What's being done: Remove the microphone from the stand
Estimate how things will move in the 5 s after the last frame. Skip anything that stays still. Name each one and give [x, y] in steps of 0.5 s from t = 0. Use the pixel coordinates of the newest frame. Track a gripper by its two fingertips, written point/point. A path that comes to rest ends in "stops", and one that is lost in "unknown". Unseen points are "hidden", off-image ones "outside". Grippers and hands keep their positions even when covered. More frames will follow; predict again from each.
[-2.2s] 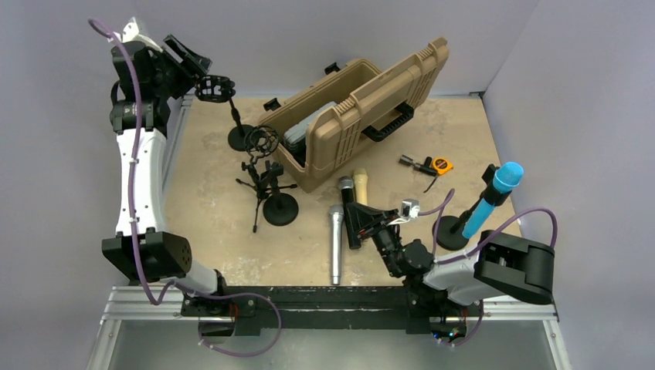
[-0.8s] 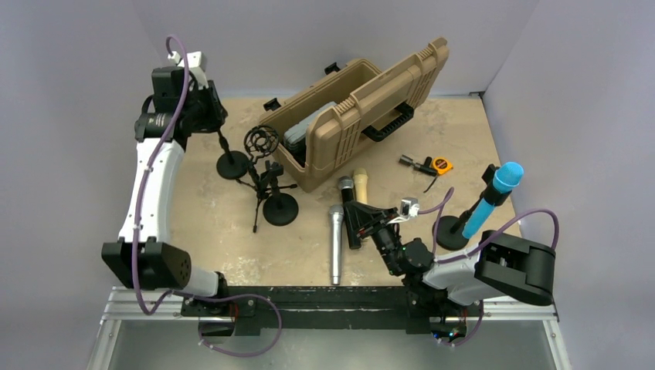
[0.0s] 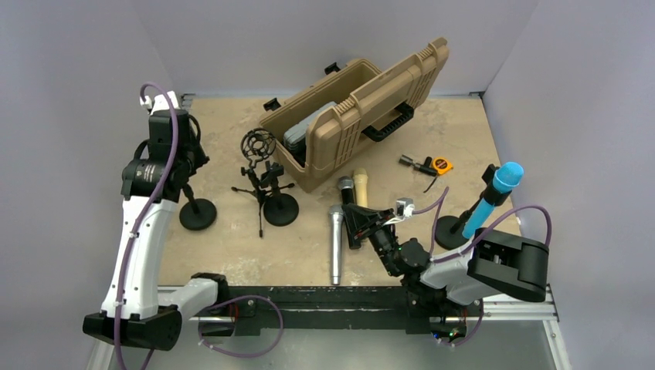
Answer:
black round-base stand with shock mount: [188, 183] [191, 172] [188, 152] [192, 148] stops
robot's left gripper: [188, 155]/[196, 152] [175, 135]/[181, 130] [172, 110]/[177, 105] [177, 105]/[190, 91] [191, 105]/[219, 87] [134, 113]/[159, 90] [155, 133]/[167, 111] [157, 134]/[165, 110] [164, 137]/[167, 119] [165, 137]/[169, 120] [163, 141]/[167, 126]

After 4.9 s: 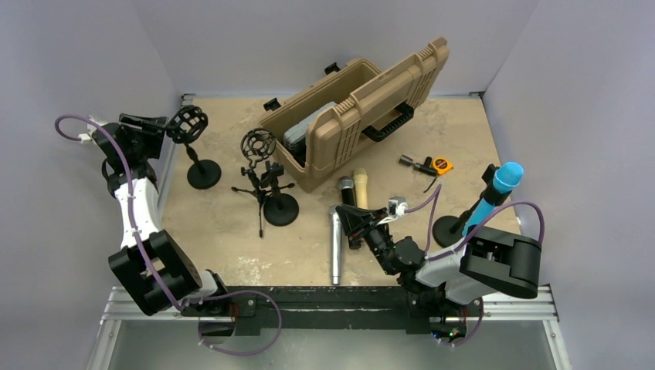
robot's left gripper: [163, 137]/[166, 122] [188, 183]/[193, 169] [151, 152]/[160, 130] [167, 137]/[173, 116] [173, 135]/[178, 117] [168, 137]/[172, 122] [176, 160]/[179, 144] [167, 144]/[176, 125] [225, 97]/[245, 94] [259, 122]/[282, 139] [277, 137]/[297, 162]
robot's right gripper: [337, 206]/[341, 205] [337, 206]/[341, 205] [337, 206]/[342, 204] [337, 206]/[342, 204] [337, 206]/[342, 204] [337, 206]/[341, 205] [337, 206]/[341, 205] [332, 202]/[337, 200] [308, 184]/[322, 180] [350, 143]/[375, 148] [413, 119]/[440, 139]

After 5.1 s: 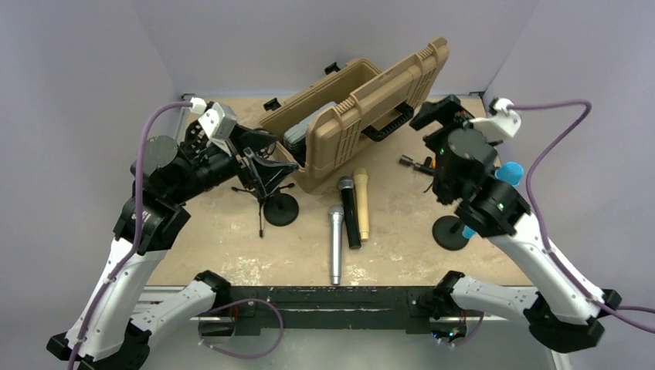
blue microphone: [492, 198] [492, 198] [492, 198] [492, 198] [492, 198] [493, 197] [473, 196] [434, 202] [407, 199] stops
black round-base stand with clip: [464, 215] [464, 215] [464, 215] [464, 215] [464, 215] [464, 215] [449, 214] [416, 217] [401, 216] stops
robot's left gripper: [277, 138]/[297, 164] [280, 147]/[299, 176] [342, 174]/[356, 209] [425, 199]/[443, 226] [466, 201]/[485, 224] [480, 211]/[492, 225] [463, 213]/[468, 222] [420, 220]/[423, 230] [400, 218]/[401, 227] [395, 218]/[396, 231] [385, 199]/[390, 225]
robot's right gripper: [425, 103]/[455, 125] [462, 100]/[492, 129] [468, 81]/[500, 105] [502, 79]/[533, 98] [521, 86]/[551, 101] [523, 93]/[553, 105] [510, 97]/[541, 108] [475, 114]/[506, 121] [431, 140]/[460, 138] [420, 151]/[447, 143] [408, 158]/[435, 154]

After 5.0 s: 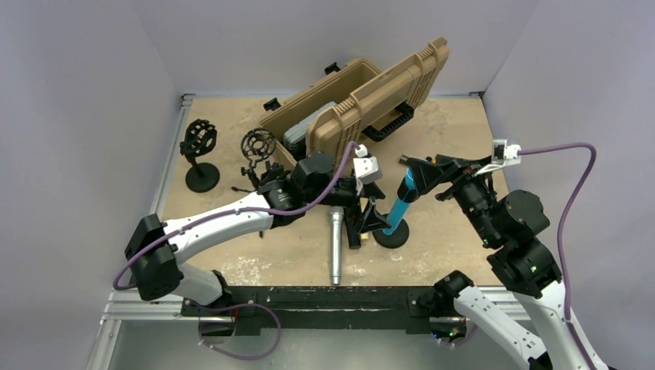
blue microphone: [404, 198] [408, 191] [409, 184] [398, 181] [393, 186] [362, 175] [315, 172] [301, 181] [299, 189] [299, 195] [297, 195]
black round-base stand with clip: [400, 215] [400, 214] [400, 213] [395, 215] [379, 231] [344, 224] [302, 222] [295, 228] [296, 234] stops
silver microphone: [336, 243] [336, 243] [336, 243] [334, 243] [326, 245] [315, 246] stops
black microphone with grey head: [350, 213] [350, 213] [350, 213] [349, 213] [341, 213] [335, 215] stops
robot's left gripper: [384, 197]/[390, 224] [386, 187]/[410, 213] [391, 199]/[405, 212] [387, 201]/[391, 211] [385, 217]/[386, 226] [344, 198]/[345, 209] [302, 198]/[307, 207] [296, 207]/[302, 215] [296, 213]/[301, 222] stops
robot's right gripper: [408, 157]/[435, 154] [424, 141]/[449, 145] [438, 141]/[462, 145] [427, 167]/[451, 157] [420, 183]/[444, 159] [414, 170]/[439, 143] [391, 152]/[414, 128] [356, 197]/[366, 164] [327, 222]/[328, 186] [307, 204]/[308, 167] [295, 206]/[291, 181]

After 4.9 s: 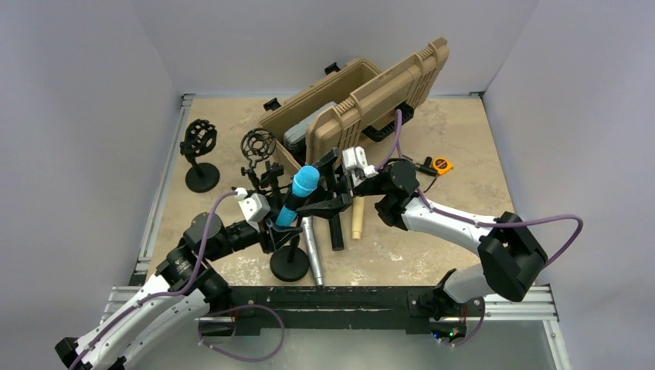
blue microphone: [297, 195] [297, 195] [286, 192] [273, 188] [266, 187] [264, 189] [263, 192] [260, 198] stops
black round-base stand with clip: [297, 238] [294, 239] [285, 227] [276, 224] [273, 224] [273, 224] [272, 225] stops
robot's left gripper: [296, 217]/[301, 226] [294, 216]/[299, 225] [273, 201]/[293, 222] [237, 176]/[263, 203] [261, 162]/[286, 186] [272, 159]/[289, 174] [273, 164]/[287, 178] [274, 176]/[286, 193] stops
robot's right gripper: [296, 209]/[291, 180] [296, 203]/[293, 184] [292, 195]/[291, 177] [269, 190]/[271, 173] [265, 190]/[268, 173] [262, 192]/[266, 175] [262, 193]/[273, 164] [290, 194]/[301, 160] [280, 219]/[283, 183] [275, 217]/[279, 185] [275, 218]/[279, 189]

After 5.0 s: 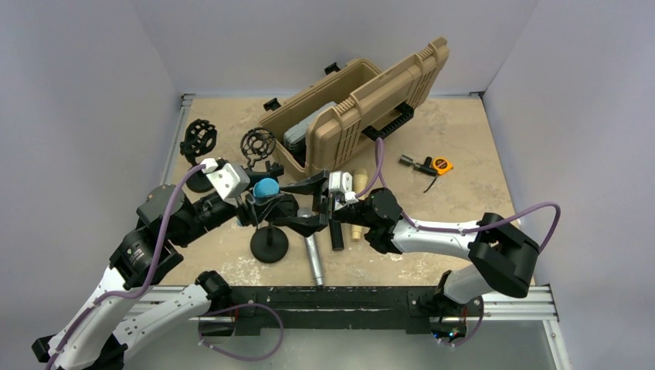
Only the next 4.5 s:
blue microphone: [258, 198] [257, 199] [257, 199] [258, 194] [259, 186] [258, 189] [257, 195] [259, 195] [259, 197] [257, 178]
black round-base stand with clip: [270, 229] [270, 229] [269, 229] [265, 224] [260, 218] [263, 222] [268, 228] [269, 228] [270, 227] [267, 222]
robot's left gripper: [271, 175]/[284, 191] [271, 175]/[284, 191] [270, 177]/[283, 193] [269, 173]/[280, 191] [280, 167]/[289, 186] [278, 168]/[287, 188] [278, 174]/[288, 192] [280, 175]/[290, 194] [280, 176]/[290, 194] [280, 154]/[288, 178]
robot's right gripper: [275, 218]/[279, 190] [274, 217]/[277, 196] [276, 213]/[278, 200] [274, 214]/[278, 197] [271, 210]/[275, 191] [269, 210]/[273, 190] [270, 216]/[274, 195] [269, 217]/[277, 186] [269, 210]/[272, 197] [261, 208]/[266, 190]

